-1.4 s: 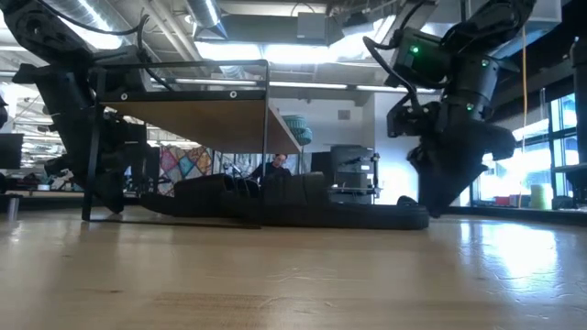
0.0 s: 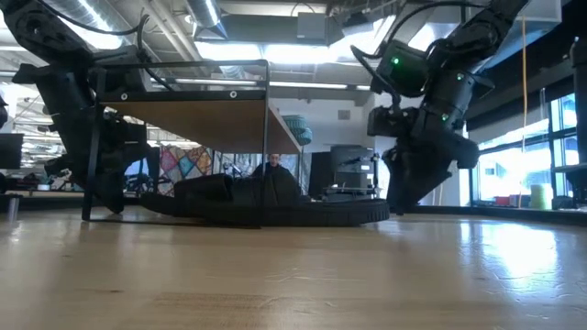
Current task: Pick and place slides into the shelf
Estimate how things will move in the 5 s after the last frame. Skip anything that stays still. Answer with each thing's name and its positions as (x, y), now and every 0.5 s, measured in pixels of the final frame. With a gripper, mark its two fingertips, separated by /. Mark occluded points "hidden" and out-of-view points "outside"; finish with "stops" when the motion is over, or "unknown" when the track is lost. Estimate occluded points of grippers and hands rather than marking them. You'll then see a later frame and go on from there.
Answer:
black slide sandal: (278, 203) (251, 202) (232, 201) (214, 199) (205, 199) (201, 199) stops
robot's left gripper: (115, 210)/(115, 210) (115, 210)/(115, 210) (115, 209)/(115, 209) (115, 209)/(115, 209) (115, 210)/(115, 210) (113, 210)/(113, 210) (82, 200)/(82, 201) (120, 154)/(120, 154) (142, 101)/(142, 101) (145, 89)/(145, 89) (148, 108)/(148, 108)
robot's right gripper: (397, 212)/(387, 210) (368, 226)/(359, 224) (337, 218)/(328, 218) (328, 218)/(319, 218) (312, 206)/(304, 207) (319, 212)/(310, 212) (356, 176)/(347, 179) (393, 119)/(385, 126) (430, 112)/(423, 119) (451, 113)/(444, 121) (456, 94)/(447, 104)

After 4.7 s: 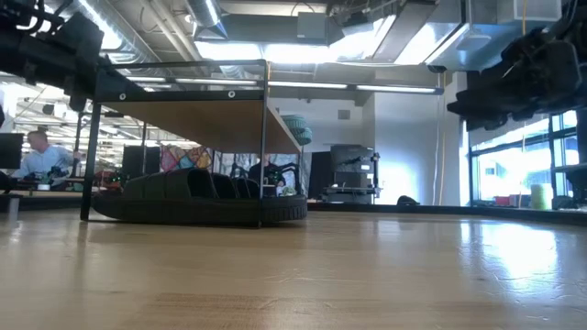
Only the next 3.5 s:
robot's left gripper: (147, 96)/(147, 96) (148, 108)/(148, 108) stops

